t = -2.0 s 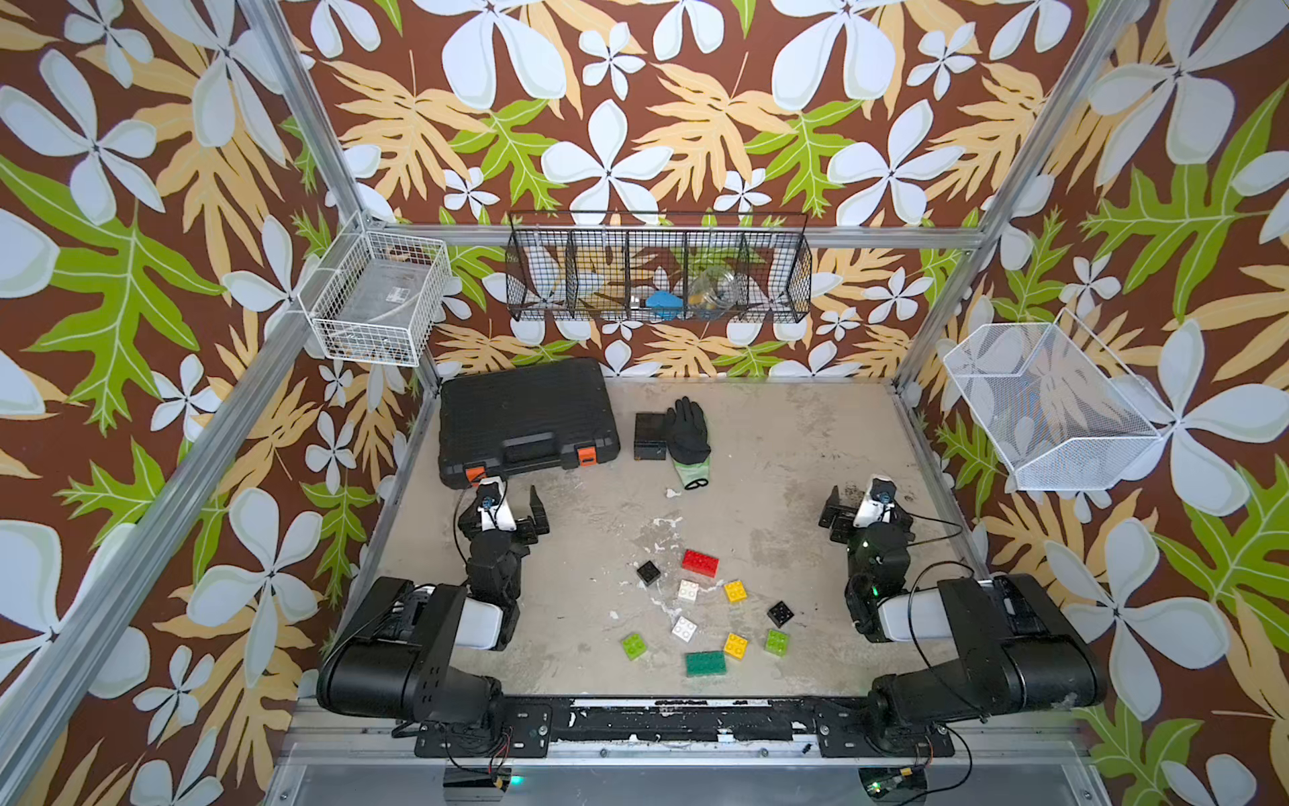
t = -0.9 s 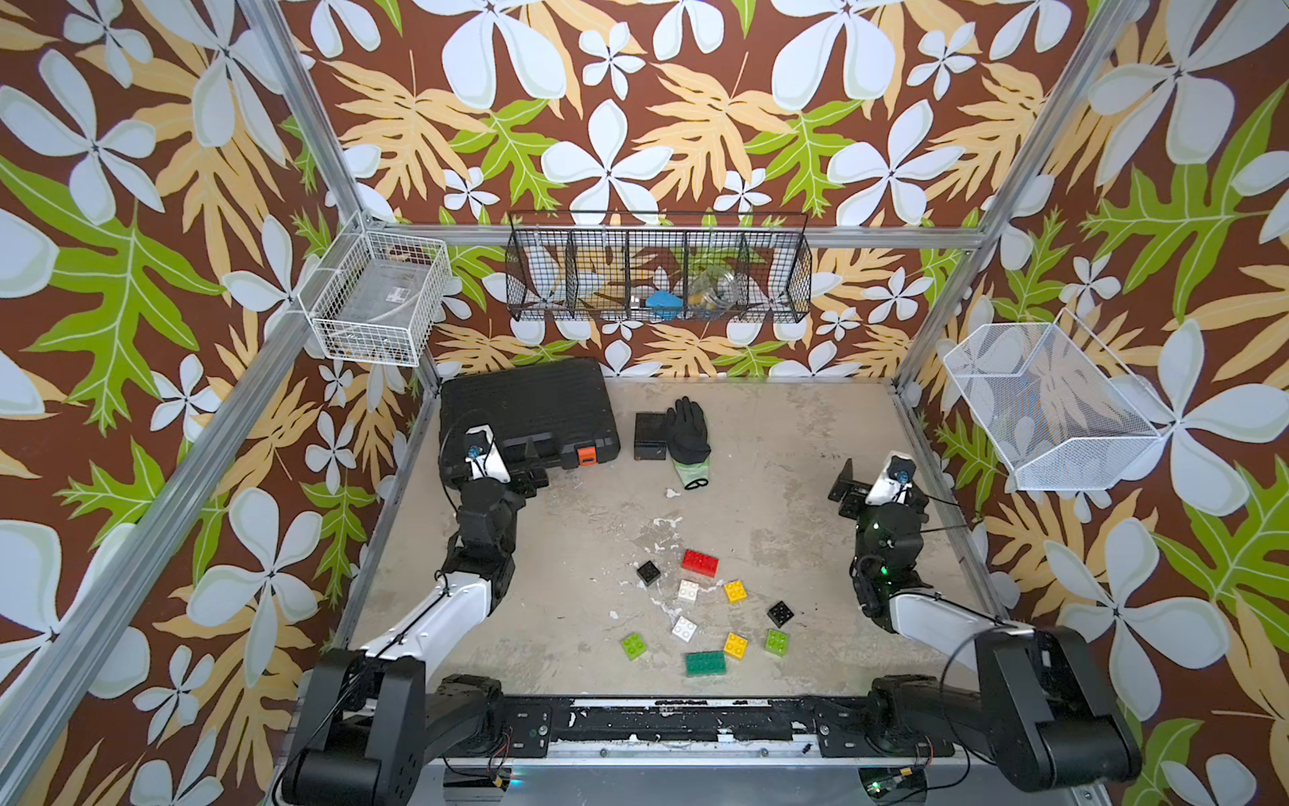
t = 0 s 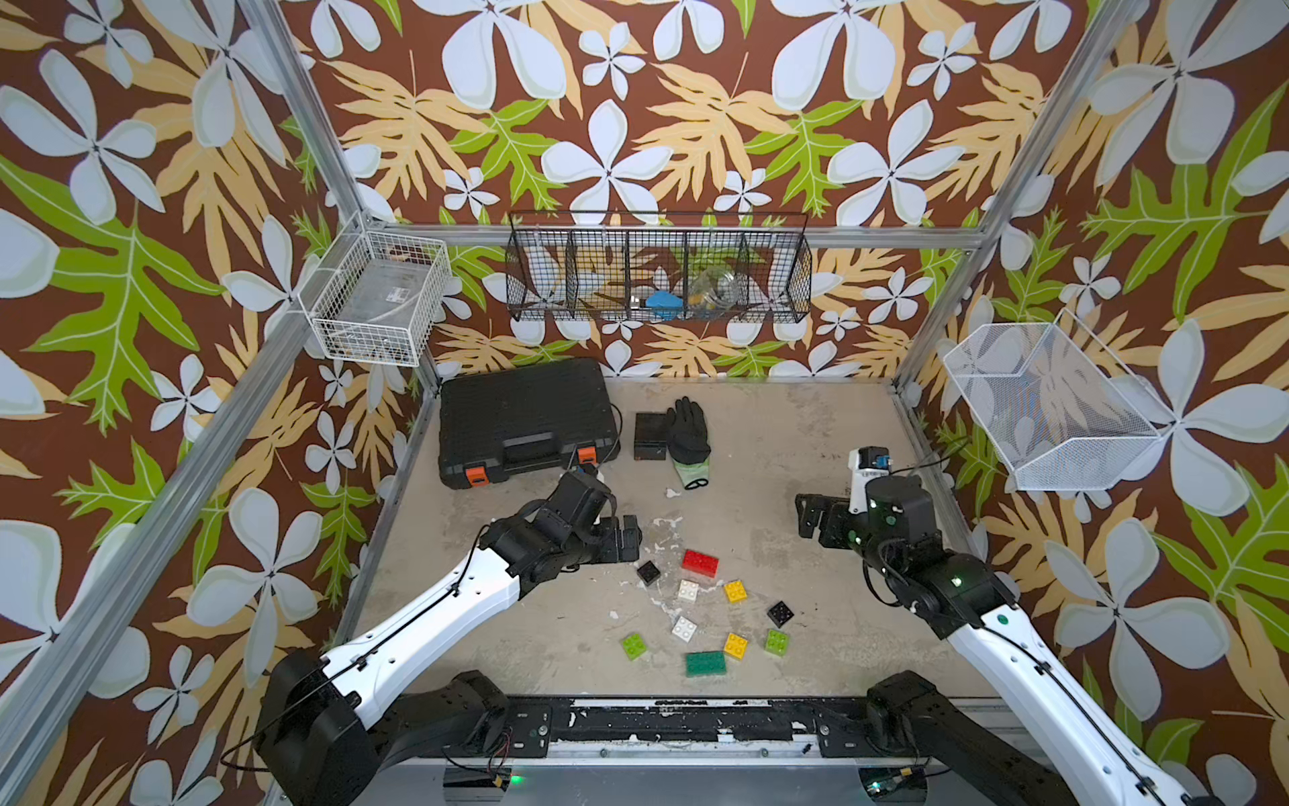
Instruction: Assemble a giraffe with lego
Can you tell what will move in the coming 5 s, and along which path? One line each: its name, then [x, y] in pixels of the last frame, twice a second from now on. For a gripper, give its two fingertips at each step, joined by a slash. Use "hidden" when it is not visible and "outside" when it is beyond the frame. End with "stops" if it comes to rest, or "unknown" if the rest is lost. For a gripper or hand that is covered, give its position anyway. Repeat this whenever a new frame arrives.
robot's left gripper: [591, 540]/[642, 537] [595, 634]/[649, 618] [610, 649]/[655, 632] [624, 642]/[664, 629] [620, 650]/[640, 644] [645, 591]/[662, 589] [646, 548]/[661, 557] [644, 548]/[655, 561] [648, 559]/[658, 572] stops
robot's right gripper: [797, 498]/[851, 504] [778, 534]/[830, 531] [773, 544]/[822, 538] [769, 542]/[817, 535] [767, 544]/[815, 536] [779, 537]/[828, 531] stops

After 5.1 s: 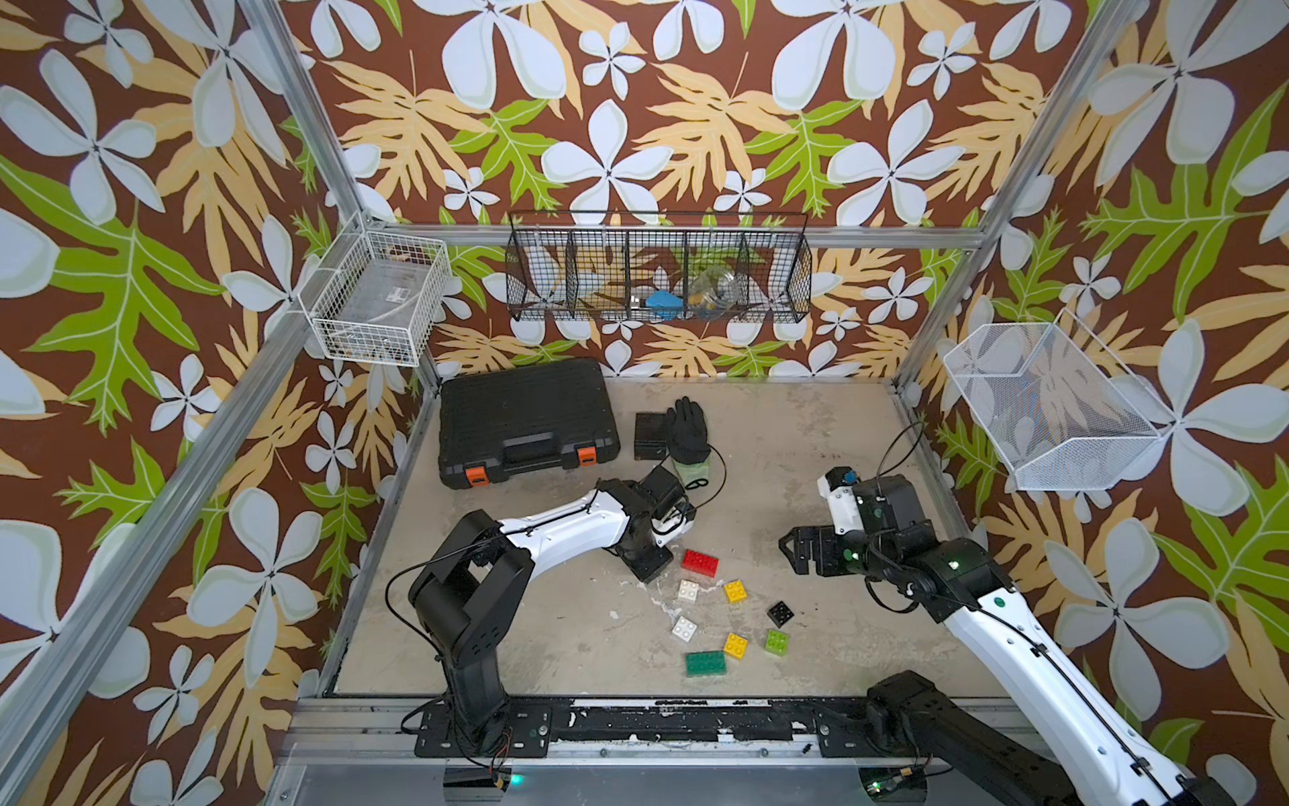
robot's left gripper: [645, 563]/[656, 575] [648, 564]/[659, 575] [650, 566]/[662, 576] [648, 540]/[675, 559] [644, 519]/[682, 534] [629, 539]/[669, 549] [637, 546]/[675, 558] stops
robot's right gripper: [780, 543]/[830, 540] [783, 542]/[833, 540] [792, 527]/[845, 525] [804, 536]/[859, 538] [783, 603]/[835, 607] [759, 629]/[810, 638] [757, 624]/[805, 634] [742, 615]/[786, 624] [724, 604]/[766, 611] [754, 621]/[801, 629] [765, 635]/[796, 640]

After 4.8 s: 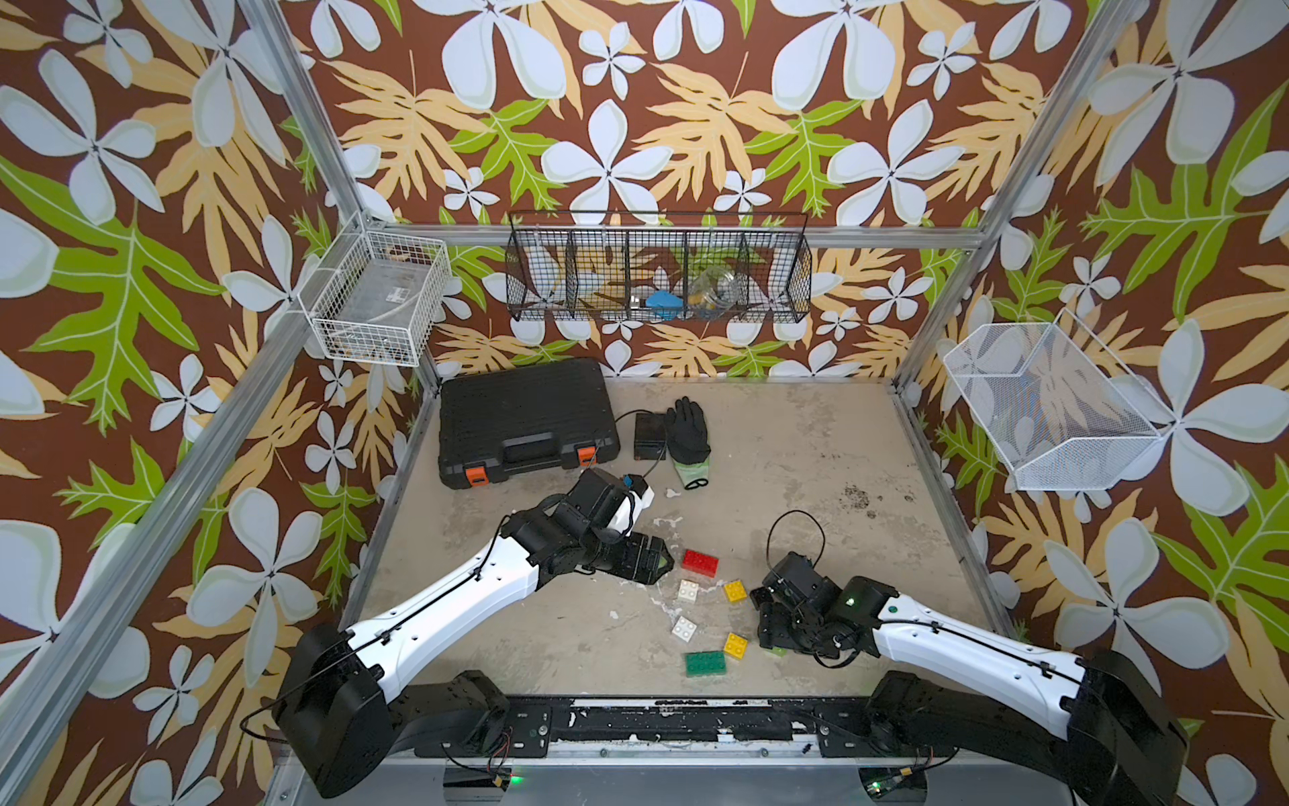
lime green square brick: [775, 641] hidden hidden hidden hidden hidden hidden [765, 596] stops
robot's left gripper: [634, 555]/[672, 565] [634, 555]/[672, 567] [634, 559]/[671, 571] [635, 559]/[672, 573] [636, 559]/[672, 572] [637, 559]/[673, 572] [640, 559]/[675, 573] [638, 549]/[677, 562] [634, 568]/[682, 583] [663, 643]/[718, 657] [688, 659]/[741, 668]
robot's right gripper: [760, 632]/[802, 640] [768, 643]/[793, 648] [755, 603]/[774, 605] [753, 583]/[772, 580] [756, 595]/[774, 591] [754, 598]/[771, 594] [754, 599]/[771, 596] [743, 583]/[777, 581] [751, 565]/[797, 575] [756, 563]/[805, 573] [781, 553]/[828, 566]

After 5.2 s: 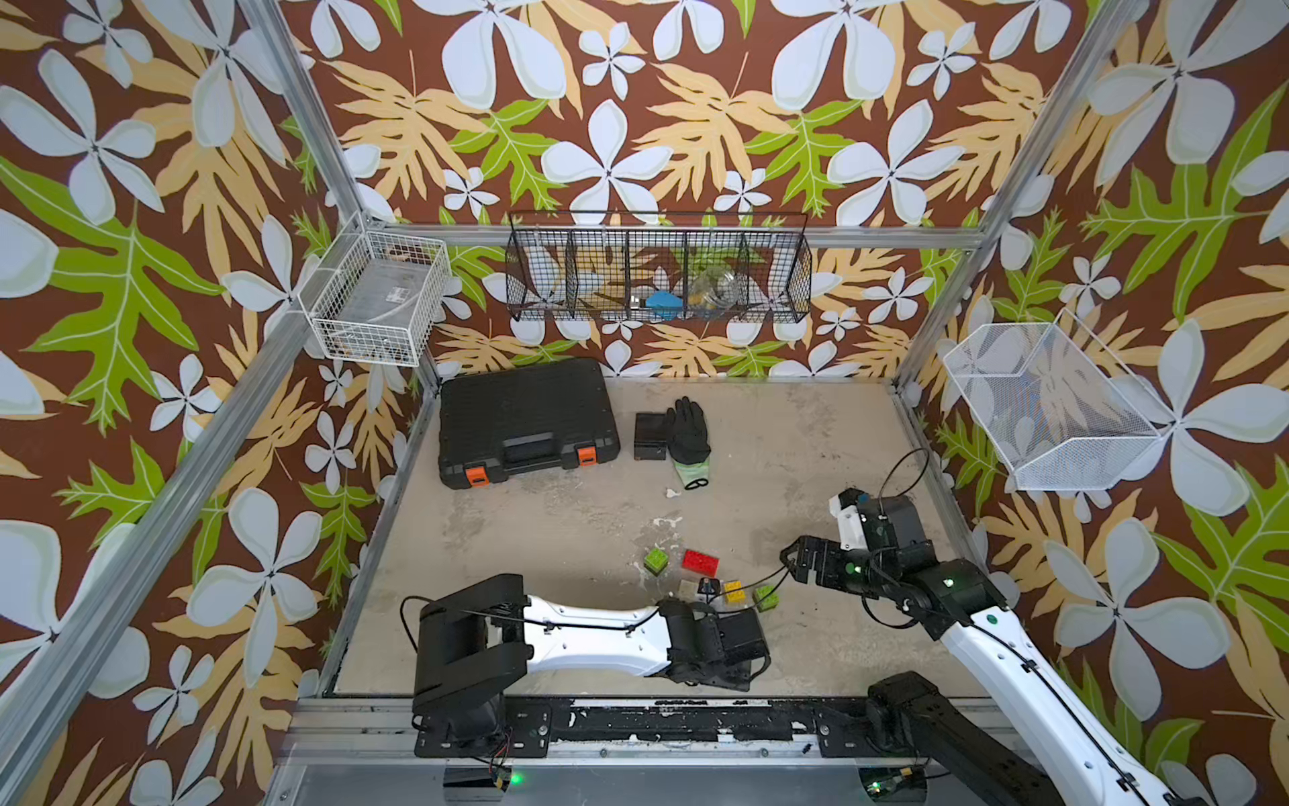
robot's left gripper: [688, 660]/[740, 669] [682, 662]/[730, 671] [688, 657]/[726, 666] [677, 656]/[725, 668] [685, 657]/[724, 668] [694, 633]/[734, 645] [667, 539]/[703, 554] [650, 534]/[680, 555] [653, 542]/[682, 565] stops
robot's right gripper: [782, 555]/[828, 566] [783, 556]/[829, 566] [788, 554]/[834, 565] [788, 554]/[835, 565] [789, 554]/[835, 564] [790, 552]/[837, 560] [789, 541]/[837, 551] [782, 525]/[831, 534] stops

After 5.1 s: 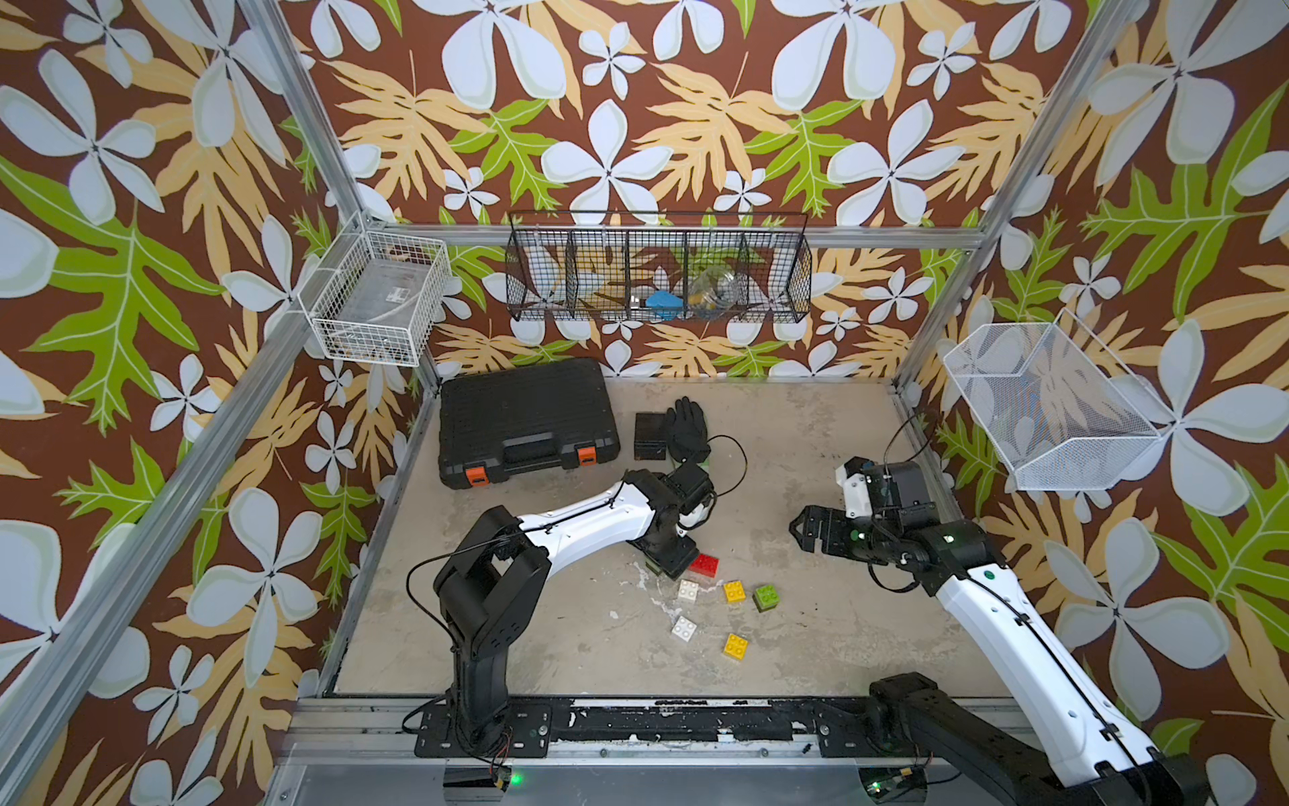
robot's left gripper: [654, 548]/[681, 571] [656, 543]/[683, 565] [656, 547]/[683, 568] [658, 548]/[686, 566] [653, 540]/[682, 558] [641, 544]/[671, 559] [622, 539]/[655, 551] [623, 536]/[656, 546] [621, 537]/[655, 547] [619, 529]/[653, 538] [622, 527]/[655, 536]
robot's right gripper: [791, 527]/[840, 536] [792, 527]/[841, 537] [793, 527]/[842, 537] [792, 527]/[841, 537] [794, 525]/[843, 535] [791, 536]/[837, 545] [756, 540]/[801, 542] [756, 592]/[796, 589] [755, 598]/[784, 596] [752, 581]/[770, 579] [719, 530]/[735, 530]

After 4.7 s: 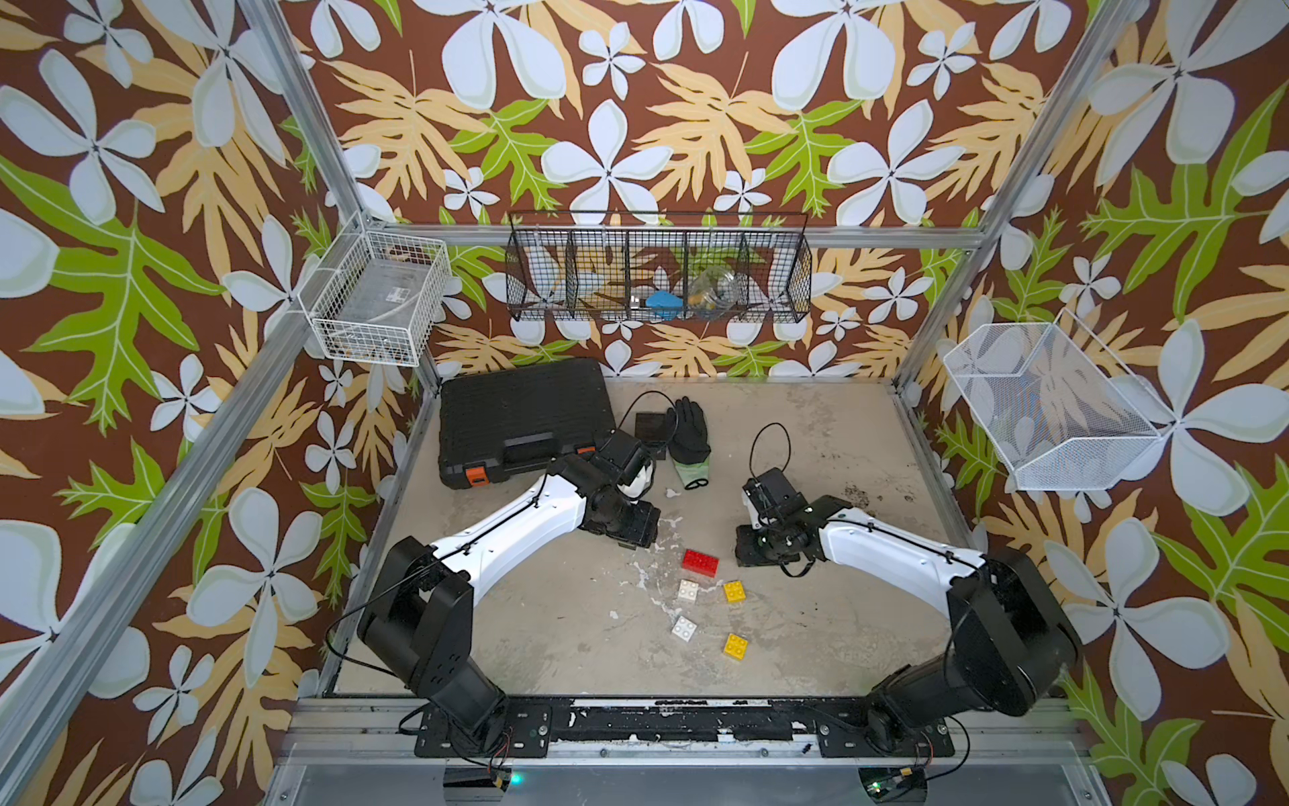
lime green square brick: hidden hidden hidden [660, 517] [689, 520] [697, 518] stops
black square brick: hidden hidden hidden [660, 521] [689, 524] [697, 522] stops
robot's left gripper: [622, 528]/[655, 537] [621, 527]/[654, 536] [622, 525]/[656, 533] [650, 511]/[684, 515] [681, 512]/[715, 513] stops
robot's right gripper: [737, 553]/[754, 552] [710, 522]/[727, 521] [702, 525]/[732, 526] [744, 524]/[776, 529] [769, 525]/[801, 532] [780, 522]/[813, 528] stops

